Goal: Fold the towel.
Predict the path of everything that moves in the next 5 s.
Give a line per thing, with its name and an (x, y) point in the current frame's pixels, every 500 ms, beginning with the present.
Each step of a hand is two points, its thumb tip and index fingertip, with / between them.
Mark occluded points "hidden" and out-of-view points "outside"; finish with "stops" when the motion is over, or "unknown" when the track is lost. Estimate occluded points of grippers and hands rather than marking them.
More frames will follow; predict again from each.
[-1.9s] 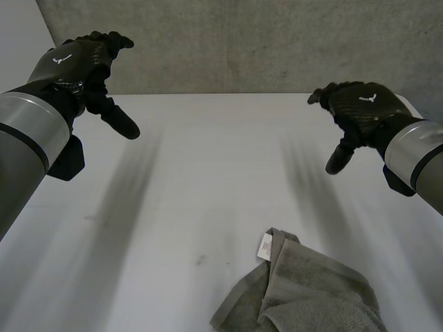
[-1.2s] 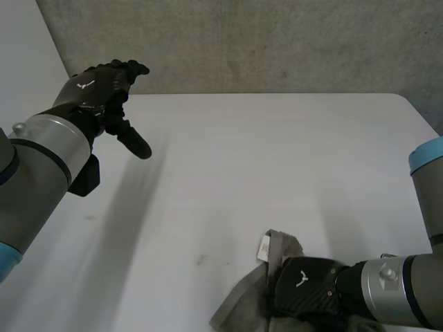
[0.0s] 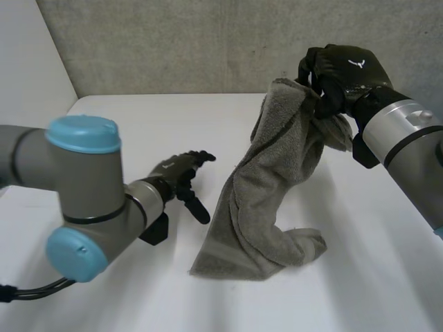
gray towel: (269, 187) (280, 169) (235, 80) (238, 169) (236, 192) (233, 192) (233, 192) (246, 173) (236, 183) (230, 93) (226, 120)
left hand: (206, 220)/(214, 158) (233, 220)/(239, 194) (156, 47)/(159, 21) (169, 191)/(177, 172) (170, 206)/(177, 189) (165, 194)/(172, 177) (165, 198)/(170, 181) (149, 167)/(156, 149) (122, 138)/(130, 123) (110, 83)/(117, 66) (130, 144)/(136, 128)
right hand: (318, 113)/(301, 84) (337, 89)/(313, 52) (341, 19)/(327, 3) (325, 172)/(313, 139) (327, 218)/(300, 177) (320, 232)/(297, 185) (307, 244)/(289, 204) (341, 144)/(327, 124) (352, 118)/(329, 99) (347, 68)/(328, 43) (329, 142)/(313, 120)

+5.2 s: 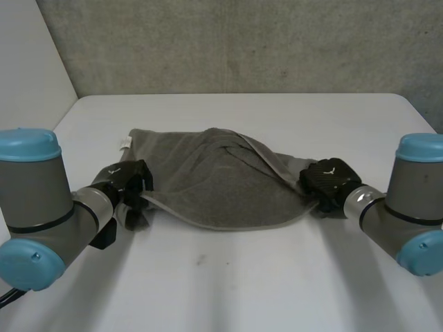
gray towel: (225, 178) (227, 179) (230, 179) (232, 180) (232, 180) (232, 178) (232, 178) (232, 130) (230, 140) (228, 167) (227, 169)
left hand: (144, 205)/(150, 190) (142, 204)/(148, 189) (140, 202)/(146, 188) (138, 201)/(144, 187) (138, 201)/(144, 187) (138, 201)/(144, 187) (136, 201)/(142, 186) (81, 105)/(89, 79) (81, 76)/(90, 51) (117, 135)/(124, 117) (137, 196)/(143, 183)
right hand: (322, 208)/(304, 192) (347, 208)/(332, 179) (372, 207)/(360, 167) (397, 207)/(388, 154) (344, 226)/(329, 175) (334, 209)/(328, 190) (338, 210)/(331, 194) (386, 83)/(375, 71) (382, 43)/(368, 26) (349, 117)/(335, 98) (330, 205)/(316, 190)

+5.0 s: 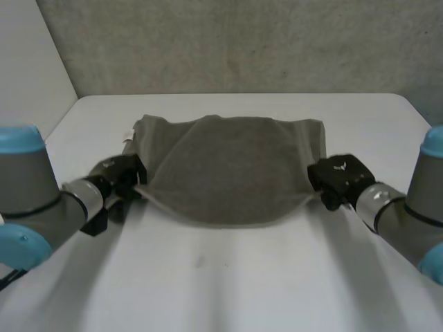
gray towel: (227, 169) (233, 165) (235, 162) (236, 183) (234, 195) (232, 194) (232, 195) (240, 196) (273, 201) (273, 204) (255, 205)
left hand: (137, 196)/(143, 183) (131, 210)/(136, 190) (116, 211)/(123, 195) (81, 209)/(93, 194) (83, 189)/(95, 174) (109, 181)/(121, 145) (119, 192)/(130, 134) (121, 200)/(130, 138) (123, 203)/(133, 140) (127, 205)/(137, 142) (146, 212)/(160, 147)
right hand: (330, 205)/(316, 190) (368, 192)/(356, 176) (386, 185)/(375, 169) (410, 188)/(397, 174) (379, 172)/(365, 156) (354, 148)/(336, 113) (365, 191)/(348, 157) (385, 215)/(372, 195) (368, 174)/(350, 150) (297, 176)/(275, 142) (282, 211)/(262, 178)

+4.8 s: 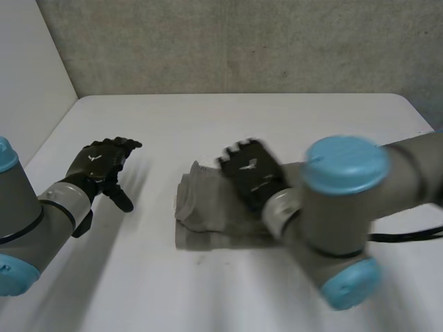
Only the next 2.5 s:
gray towel: (255, 205) (256, 205) (221, 211) (223, 212) stops
left hand: (129, 208)/(141, 145) (170, 216)/(190, 149) (129, 196)/(138, 126) (160, 205)/(167, 144) (191, 214)/(196, 163) (210, 219)/(213, 174)
right hand: (244, 201)/(221, 163) (339, 225)/(324, 201) (197, 248)/(167, 222) (223, 238)/(197, 202) (248, 228)/(228, 181) (263, 222)/(246, 169)

